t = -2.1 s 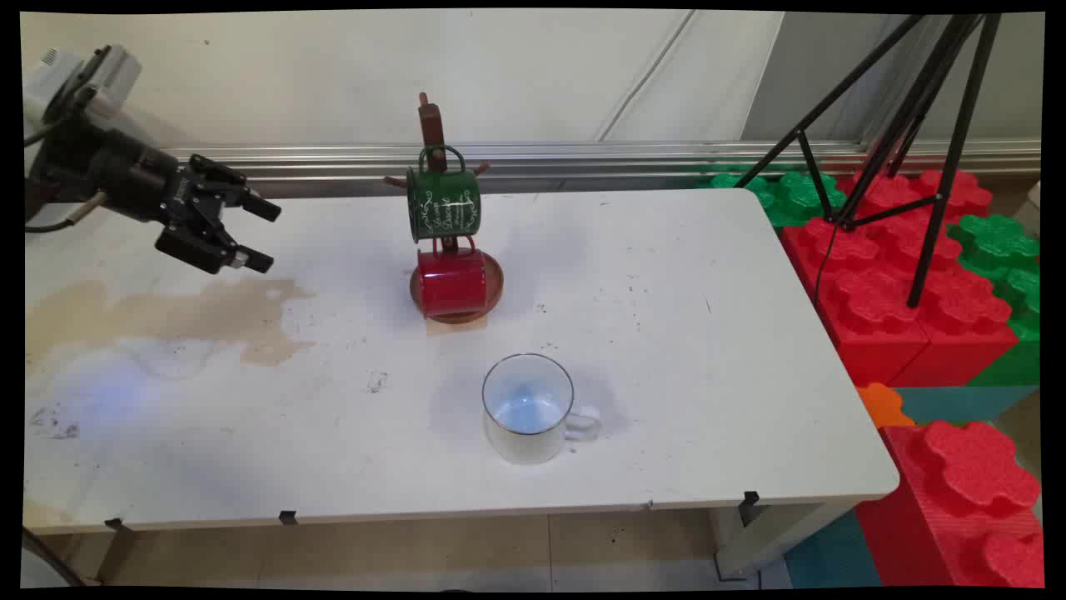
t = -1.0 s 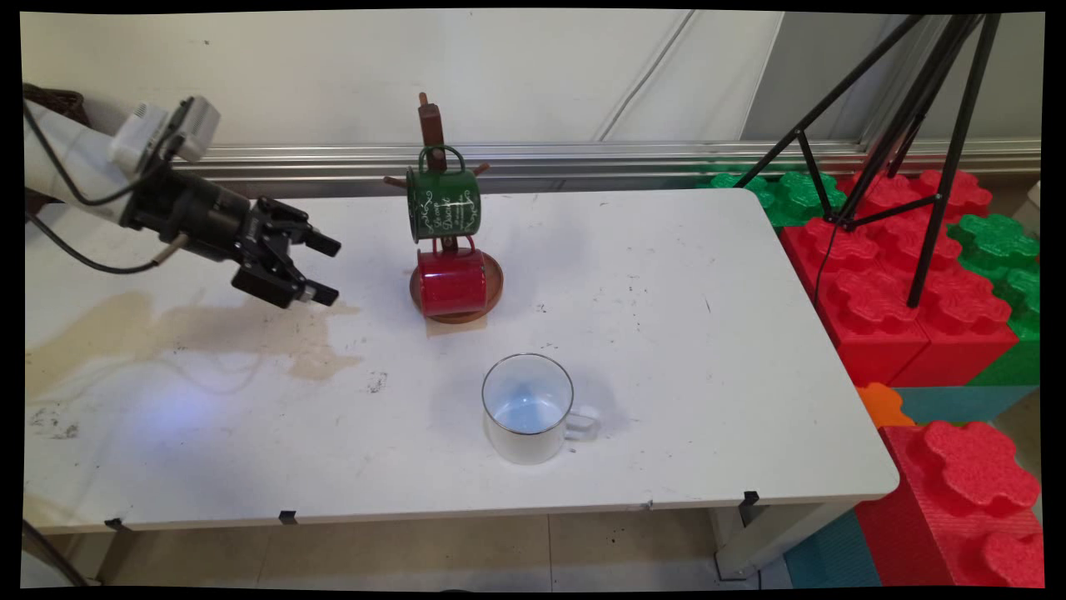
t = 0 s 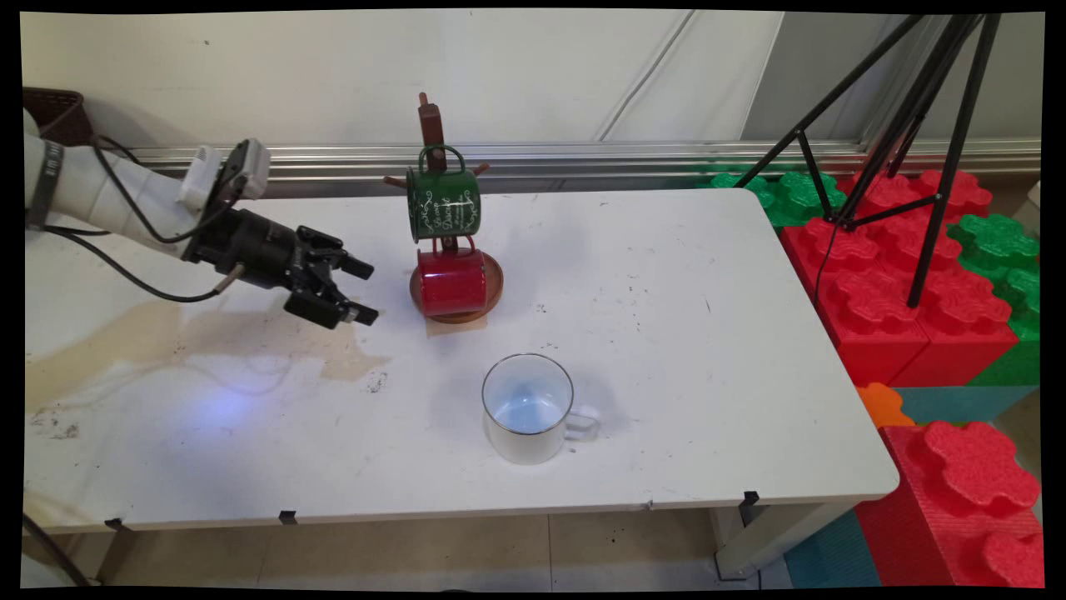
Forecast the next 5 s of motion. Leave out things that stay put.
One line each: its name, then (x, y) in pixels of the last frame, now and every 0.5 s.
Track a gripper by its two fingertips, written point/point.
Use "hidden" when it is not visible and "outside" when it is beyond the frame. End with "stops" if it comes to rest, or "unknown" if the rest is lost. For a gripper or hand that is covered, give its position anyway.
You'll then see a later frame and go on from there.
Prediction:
robot gripper: (376, 318)/(371, 273) (400, 315)/(392, 272) (416, 308)/(406, 269) (426, 305)/(416, 268) (436, 302)/(424, 267) (441, 302)/(430, 268) (444, 299)/(436, 275) (446, 294)/(442, 285) (445, 298)/(442, 291) (442, 304)/(439, 297) (434, 312)/(432, 305)

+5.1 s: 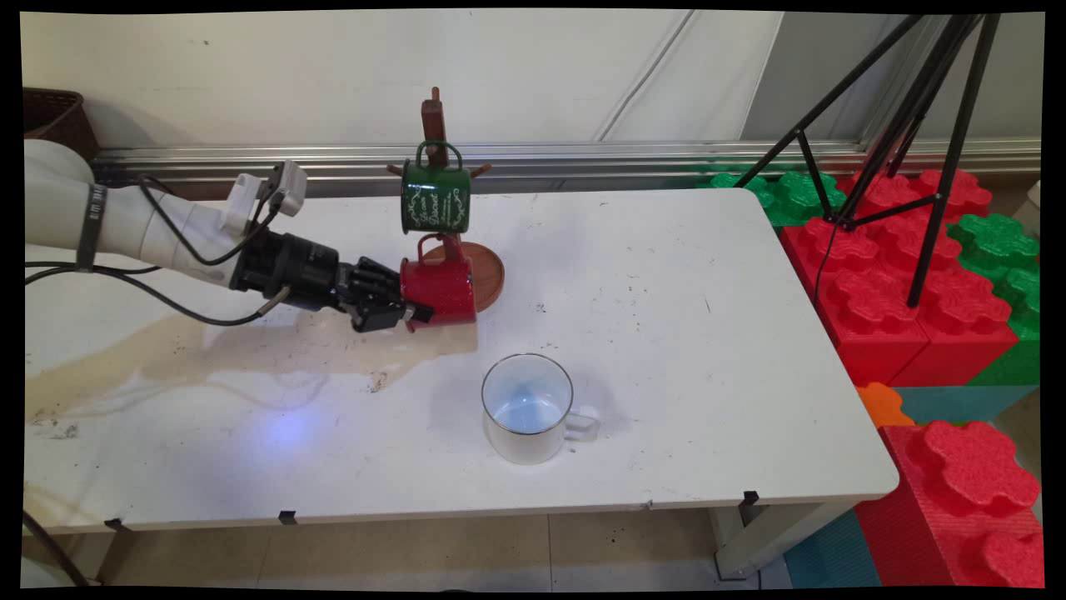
red mug: (438, 285) (412, 296) (377, 297) (338, 293) (296, 290) (272, 285) (255, 283) (247, 289) (249, 304) (253, 312) (256, 312)
robot gripper: (431, 315)/(430, 307) (403, 327)/(403, 319) (366, 327)/(366, 319) (322, 323)/(325, 314) (277, 318)/(280, 310) (249, 311)/(253, 303) (232, 308)/(235, 300) (223, 313)/(226, 305) (224, 327)/(228, 319) (228, 335)/(232, 327) (231, 336)/(234, 327)

